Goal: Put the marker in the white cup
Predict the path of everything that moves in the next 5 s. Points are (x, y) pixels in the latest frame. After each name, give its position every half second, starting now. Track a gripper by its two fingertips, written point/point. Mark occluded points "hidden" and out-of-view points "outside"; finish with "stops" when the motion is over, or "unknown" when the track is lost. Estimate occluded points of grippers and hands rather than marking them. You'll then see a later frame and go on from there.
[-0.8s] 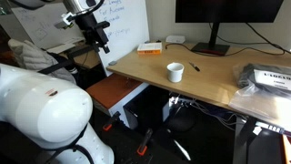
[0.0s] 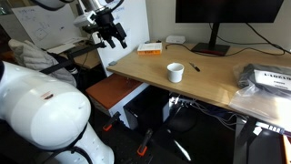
black marker: (194, 67) (194, 67) (194, 67) (194, 67) (194, 67) (194, 67) (194, 67) (194, 67) (193, 67) (191, 62) (188, 56)
gripper: (125, 47)/(114, 47) (163, 45)/(149, 46) (179, 41)/(164, 44) (178, 43)/(163, 47) (187, 46)/(173, 50) (200, 58)/(186, 61) (197, 61)/(185, 64) (195, 65)/(190, 66) (194, 66)/(192, 66) (192, 59)/(190, 59) (185, 53)/(184, 53)

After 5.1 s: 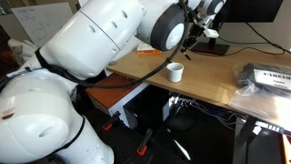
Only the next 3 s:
black marker: (186, 55) (172, 52) (168, 54) (173, 59) hidden (170, 70) (170, 69)
gripper: (183, 52)/(182, 53) (168, 49)/(168, 49) (164, 49)/(164, 49) (169, 54)/(169, 54) (172, 58)/(172, 58) (174, 58)/(175, 60) (178, 49)/(177, 51)

